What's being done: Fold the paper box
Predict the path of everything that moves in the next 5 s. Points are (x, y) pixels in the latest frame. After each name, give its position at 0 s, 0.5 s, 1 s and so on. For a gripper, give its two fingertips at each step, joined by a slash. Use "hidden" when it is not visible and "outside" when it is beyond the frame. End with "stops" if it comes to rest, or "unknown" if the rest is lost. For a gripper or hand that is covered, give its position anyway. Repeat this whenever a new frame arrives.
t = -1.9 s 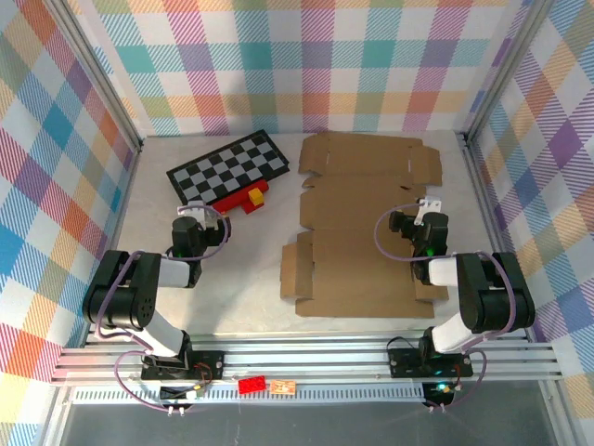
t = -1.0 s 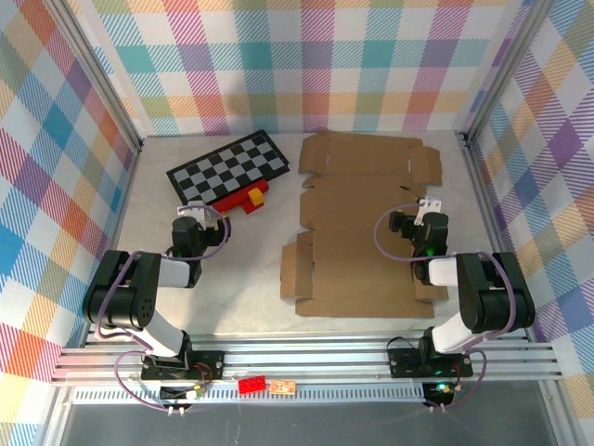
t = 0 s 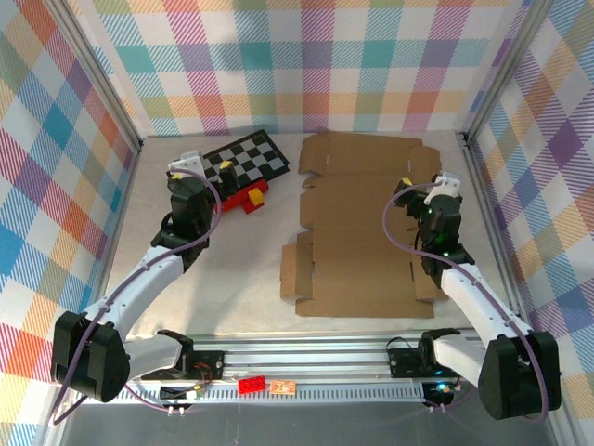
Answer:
brown cardboard folding box: (362, 249) (362, 249) (362, 249) (362, 249) (362, 249) (362, 249) (362, 249) (363, 247) (364, 242) (366, 232) (369, 221)
robot's left gripper: (188, 172)/(224, 164) (186, 179)/(221, 170) (190, 187)/(223, 174) (225, 219)/(251, 199) (257, 275)/(274, 257) (290, 298)/(303, 280) (299, 297)/(307, 282) (299, 296)/(304, 284) (303, 283)/(303, 283) (318, 248)/(318, 248) (316, 242)/(316, 242)
robot's right gripper: (408, 180)/(442, 189) (409, 201)/(438, 216) (402, 214)/(434, 225) (374, 172)/(411, 175) (348, 181)/(375, 189) (343, 201)/(365, 212) (343, 207)/(364, 217) (344, 215)/(365, 225) (351, 221)/(370, 232) (365, 240)/(381, 262) (374, 254)/(388, 279)

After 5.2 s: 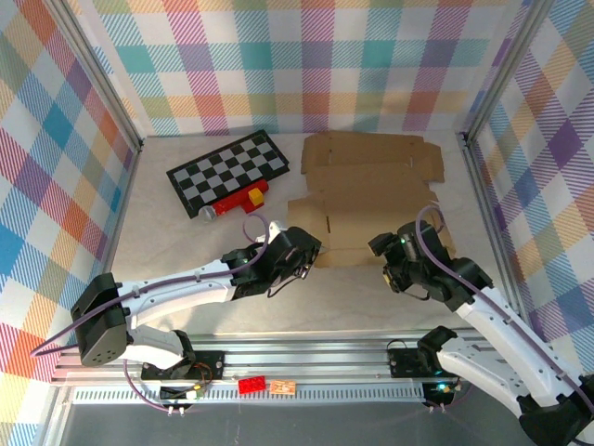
brown cardboard folding box: (369, 216) (365, 206) (362, 203) (367, 175) (353, 187) (339, 200) (323, 204) (325, 203) (322, 203) (319, 203) (324, 208)
robot's left gripper: (316, 242)/(316, 242) (316, 240)/(316, 240) (317, 241)/(317, 240) (283, 199)/(295, 180) (233, 188)/(246, 170) (217, 196)/(232, 179) (224, 245)/(231, 237) (241, 222)/(246, 209) (249, 217)/(253, 202) (259, 212)/(264, 197) (262, 220)/(271, 205)
robot's right gripper: (372, 247)/(384, 270) (382, 232)/(385, 244) (386, 233)/(386, 234) (384, 166)/(384, 167) (393, 115)/(393, 116) (355, 136)/(355, 136) (327, 143)/(327, 144) (334, 140)/(334, 141) stops

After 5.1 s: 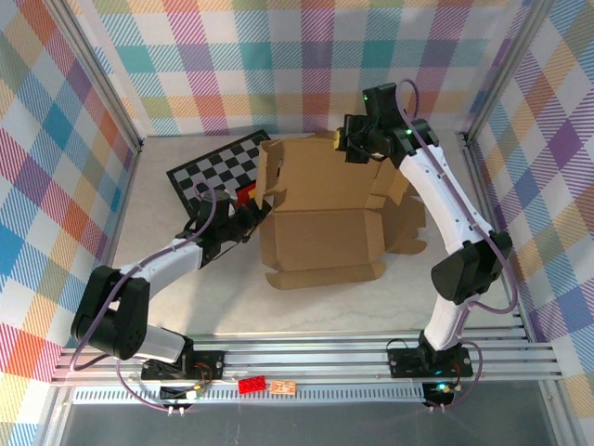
brown cardboard folding box: (326, 209) (319, 219) (315, 230) (311, 238) (309, 235) (307, 232) (306, 230) (307, 229) (311, 228) (314, 226) (317, 225)
robot's left gripper: (259, 223)/(270, 208) (228, 262)/(246, 247) (201, 267)/(219, 253) (197, 271)/(214, 259) (196, 273)/(214, 260) (198, 272)/(216, 261) (209, 262)/(228, 255) (219, 257)/(237, 253) (235, 252)/(249, 251) (231, 247)/(244, 248) (233, 249)/(243, 251)
robot's right gripper: (336, 141)/(336, 141) (322, 157)/(322, 158) (299, 178)/(299, 179) (288, 182)/(288, 182) (282, 177)/(282, 178) (283, 192)/(283, 193) (281, 193)/(282, 193) (279, 191)/(280, 191) (278, 188)/(278, 189) (280, 186)/(281, 187) (285, 184)/(285, 184)

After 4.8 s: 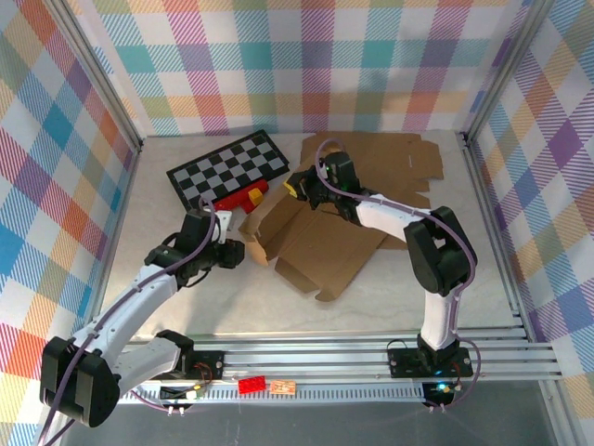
brown cardboard folding box: (316, 225) (318, 225) (319, 225) (318, 224) (312, 225) (309, 230) (307, 231) (307, 231) (306, 231) (303, 217) (305, 208)
robot's left gripper: (231, 248)/(241, 250) (239, 246)/(248, 248) (247, 243)/(255, 246) (255, 240)/(262, 243) (251, 232)/(260, 234) (247, 228)/(257, 228) (246, 230)/(256, 229) (249, 225)/(251, 225) (244, 223)/(245, 223) (236, 208)/(237, 208) (235, 192)/(236, 192)
robot's right gripper: (285, 183)/(286, 184) (285, 183)/(285, 184) (285, 182)/(285, 182) (282, 181)/(282, 182) (280, 183)/(280, 183) (281, 186)/(281, 187) (280, 187)/(281, 187) (283, 185)/(283, 186) (283, 184)/(284, 188) (306, 146)/(316, 169) (348, 127)/(358, 145)

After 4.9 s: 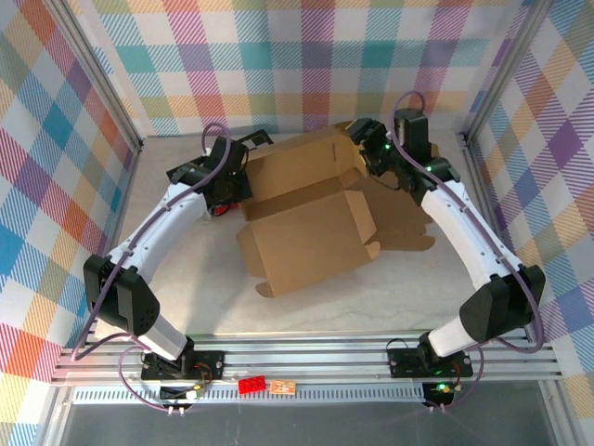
brown cardboard folding box: (305, 206) (305, 215) (305, 205) (306, 204) (307, 199) (306, 189) (307, 180) (308, 177) (309, 178) stops
robot's left gripper: (235, 192)/(236, 192) (234, 198)/(235, 198) (233, 191)/(234, 190) (234, 189)/(235, 189) (236, 189)/(237, 188) (236, 178)/(237, 178) (239, 169)/(239, 169) (249, 173)/(250, 173) stops
robot's right gripper: (349, 131)/(359, 149) (346, 131)/(355, 148) (351, 162)/(362, 172) (354, 167)/(364, 176) (342, 162)/(349, 171) (343, 143)/(356, 155) (393, 88)/(402, 99) (372, 103)/(378, 108) (351, 111)/(357, 115) (340, 118)/(349, 118) (338, 121)/(350, 118)

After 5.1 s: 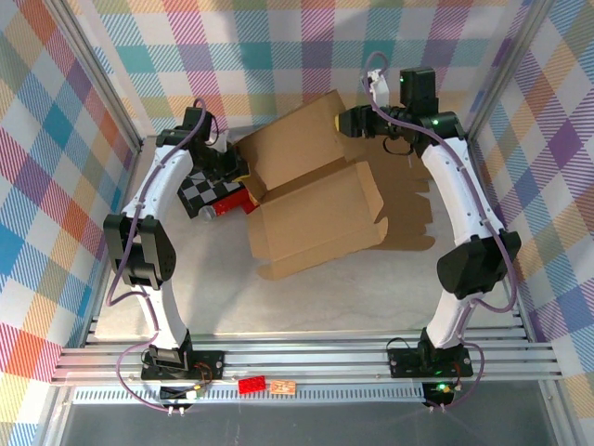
brown cardboard folding box: (309, 184) (309, 186) (313, 188) (317, 190) (319, 196) (320, 211) (318, 237) (317, 248) (317, 248) (316, 245) (318, 235)
robot's left gripper: (249, 176)/(249, 176) (248, 176)/(249, 176) (248, 178)/(249, 178) (251, 181)/(252, 180) (253, 181)/(253, 181) (253, 187)/(254, 187) (262, 214)/(262, 214) (267, 218)/(270, 217) (271, 218)/(272, 218) (266, 218)/(282, 215) (258, 208)/(277, 202)
robot's right gripper: (338, 121)/(350, 118) (332, 130)/(345, 127) (331, 134)/(343, 130) (344, 132)/(345, 132) (346, 132)/(347, 131) (353, 146)/(355, 146) (361, 189)/(363, 188) (364, 201)/(366, 201) (365, 203)/(366, 203) (368, 209)/(369, 209) (375, 219)/(377, 220)

